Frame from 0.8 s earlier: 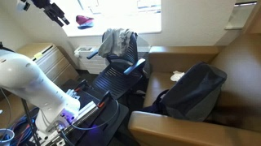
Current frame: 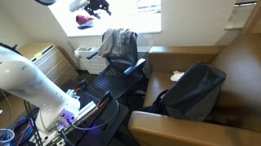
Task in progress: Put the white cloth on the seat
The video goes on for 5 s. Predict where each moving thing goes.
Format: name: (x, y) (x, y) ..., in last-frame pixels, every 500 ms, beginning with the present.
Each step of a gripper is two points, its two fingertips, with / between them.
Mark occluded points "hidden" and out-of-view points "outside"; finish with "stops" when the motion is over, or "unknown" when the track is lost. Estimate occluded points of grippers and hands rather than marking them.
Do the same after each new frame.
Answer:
off-white cloth: (115, 42) (115, 42) (115, 42) (115, 42) (115, 42) (115, 42) (116, 42) (116, 42) (115, 41) (113, 35) (110, 29)
gripper: (110, 14)/(100, 18) (117, 17)/(106, 21) (108, 29)/(98, 30) (109, 31)/(99, 31) (115, 38)/(106, 37) (116, 49)/(109, 47) (123, 50)/(116, 49) (124, 50)/(121, 50) (123, 48)/(123, 48) (116, 39)/(116, 39) (108, 17)/(107, 17)

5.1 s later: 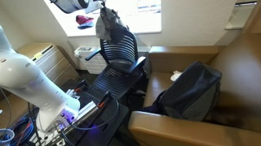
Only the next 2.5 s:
off-white cloth: (109, 24) (96, 14) (82, 24) (94, 41) (106, 58) (117, 74)
gripper: (104, 10)/(104, 10) outside outside (86, 19)/(86, 19) (99, 21)/(97, 21) (100, 28)/(94, 27)

